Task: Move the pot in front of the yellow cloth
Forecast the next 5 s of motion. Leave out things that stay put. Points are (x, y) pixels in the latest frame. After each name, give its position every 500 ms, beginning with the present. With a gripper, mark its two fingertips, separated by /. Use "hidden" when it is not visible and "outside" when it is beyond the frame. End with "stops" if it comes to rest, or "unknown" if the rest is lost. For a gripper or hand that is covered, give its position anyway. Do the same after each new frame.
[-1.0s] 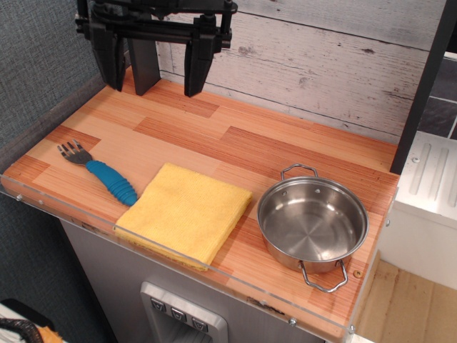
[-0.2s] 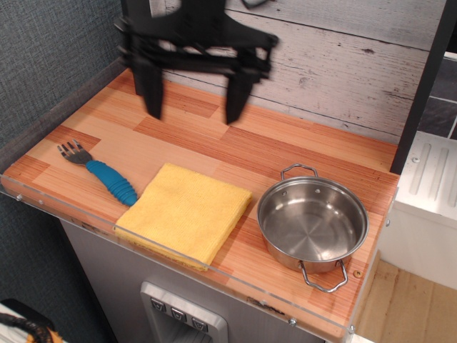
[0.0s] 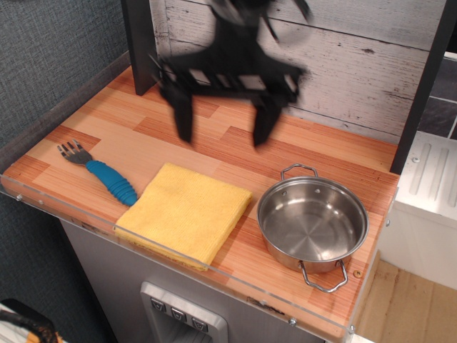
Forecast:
stainless steel pot: (313, 225) (313, 225) (313, 225) (313, 225) (319, 224) (326, 222) (308, 186) (255, 144) (225, 118) (210, 116) (196, 115)
black robot gripper: (186, 142)/(258, 146) (223, 201)/(288, 201) (238, 227)/(299, 224) (246, 249)/(305, 246) (261, 255)/(294, 252) (269, 243)/(283, 239) (250, 212)/(264, 206) (211, 179)/(223, 170) (187, 156)/(199, 146) (176, 151)/(187, 141) (164, 146)/(175, 136)

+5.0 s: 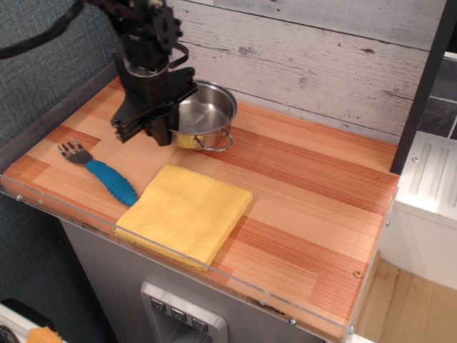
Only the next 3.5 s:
black robot gripper: (164, 146)/(175, 136) (168, 144)/(179, 134) (166, 141)/(179, 131) (149, 139)/(179, 124) (131, 113)/(177, 99) (171, 75)/(225, 70) (225, 69)/(282, 66) (273, 89)/(333, 89)

